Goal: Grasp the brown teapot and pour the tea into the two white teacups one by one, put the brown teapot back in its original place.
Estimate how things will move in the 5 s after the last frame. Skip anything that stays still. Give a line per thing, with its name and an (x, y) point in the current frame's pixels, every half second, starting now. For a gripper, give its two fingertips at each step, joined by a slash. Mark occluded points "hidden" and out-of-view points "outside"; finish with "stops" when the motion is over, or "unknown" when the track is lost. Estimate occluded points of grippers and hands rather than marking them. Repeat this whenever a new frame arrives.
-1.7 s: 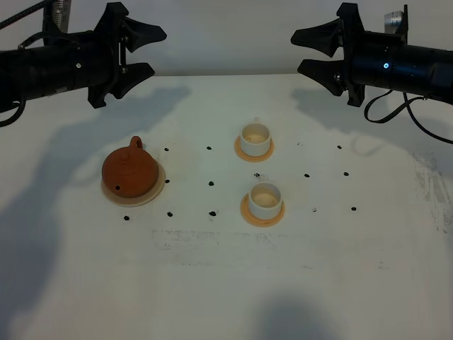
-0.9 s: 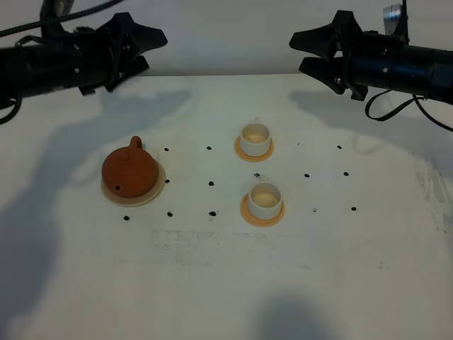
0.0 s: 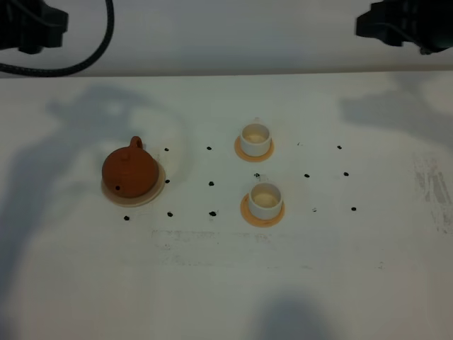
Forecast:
left gripper: (61, 42)/(67, 18) (50, 62)/(56, 33) (39, 81)/(45, 48) (43, 96)/(50, 63) (67, 103)/(73, 74) (76, 95)/(78, 63) (90, 104)/(96, 80) (96, 94)/(100, 69) (113, 94)/(120, 71) (126, 102)/(147, 93) (125, 118)/(155, 119)

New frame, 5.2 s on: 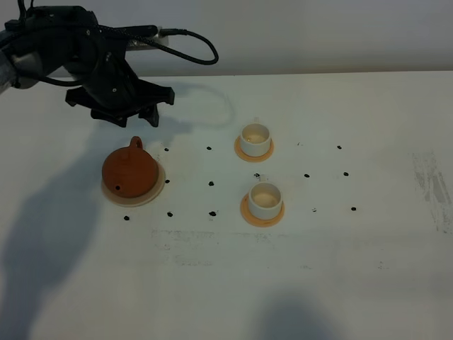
brown teapot: (130, 171) (130, 171) (130, 171) (130, 170) (130, 168) (129, 167) (127, 168) (122, 172) (118, 176) stops
round beige saucer: (133, 181) (133, 181) (133, 181) (133, 181) (133, 180) (133, 179) (131, 180) (127, 183) (124, 185) stops
left gripper: (125, 127)/(156, 127) (116, 138)/(148, 137) (119, 143)/(149, 142) (111, 143)/(142, 143) (103, 141)/(133, 143) (94, 141)/(124, 143) (86, 143)/(117, 145) (74, 149)/(105, 153) (64, 156)/(95, 160) (58, 160)/(90, 164) (48, 148)/(81, 153)

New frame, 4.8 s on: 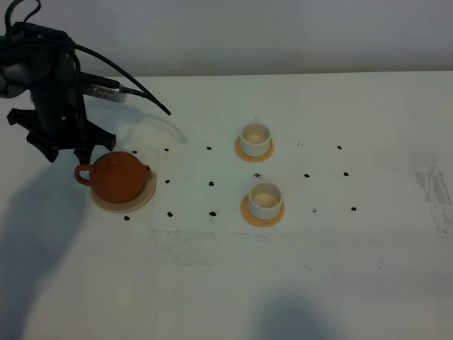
left gripper: (52, 161)/(85, 165) (39, 120)/(74, 126) (32, 96)/(62, 99) (41, 131)/(53, 120) (40, 178)/(52, 164) (39, 178)/(56, 156) (45, 171)/(65, 156) (53, 166)/(75, 161) (59, 170)/(81, 167) (64, 174)/(87, 172) (55, 187)/(81, 188)

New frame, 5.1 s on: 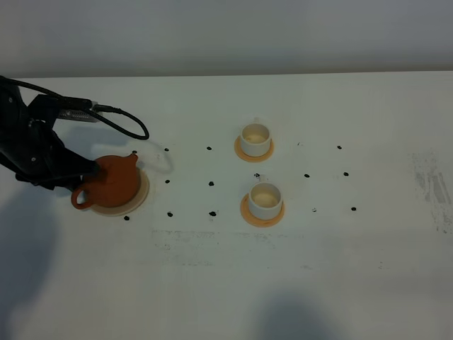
left gripper: (53, 189)/(79, 191) (50, 197)/(76, 199) (48, 195)/(74, 197) (15, 185)/(42, 191) (40, 190)/(57, 185) (51, 194)/(68, 188) (63, 199)/(80, 191) (65, 202)/(83, 194) (67, 200)/(84, 193) (70, 199)/(86, 191) (72, 201)/(86, 193)

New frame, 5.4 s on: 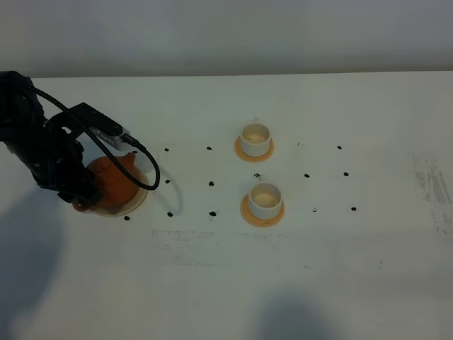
brown teapot: (110, 182) (110, 182) (110, 182) (106, 175) (116, 151) (137, 121) (180, 133) (216, 145) (222, 158) (226, 162) (229, 164)
left gripper: (73, 202)/(85, 195) (77, 203)/(86, 196) (78, 201)/(84, 196) (75, 193)/(80, 189) (85, 168)/(89, 163) (104, 136)/(108, 131) (146, 142)/(149, 138) (181, 149)/(183, 144) (189, 156)/(191, 151) (195, 156)/(197, 151) (198, 154)/(200, 149)

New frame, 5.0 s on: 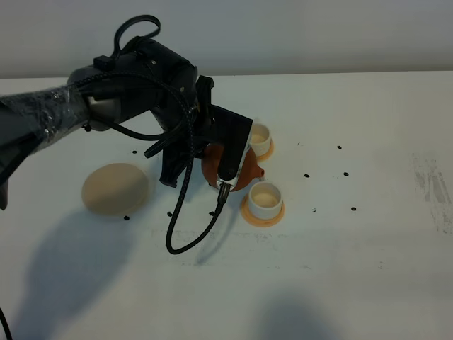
brown teapot: (229, 164) (229, 163) (230, 162) (232, 161) (235, 160) (237, 159) (238, 158) (238, 156) (239, 154) stops
left gripper: (198, 154)/(200, 149) (200, 150)/(202, 146) (202, 147)/(204, 142) (205, 144)/(208, 140) (210, 140)/(213, 136) (213, 137)/(216, 134) (215, 135)/(219, 131) (216, 133)/(219, 130) (217, 131)/(221, 127) stops

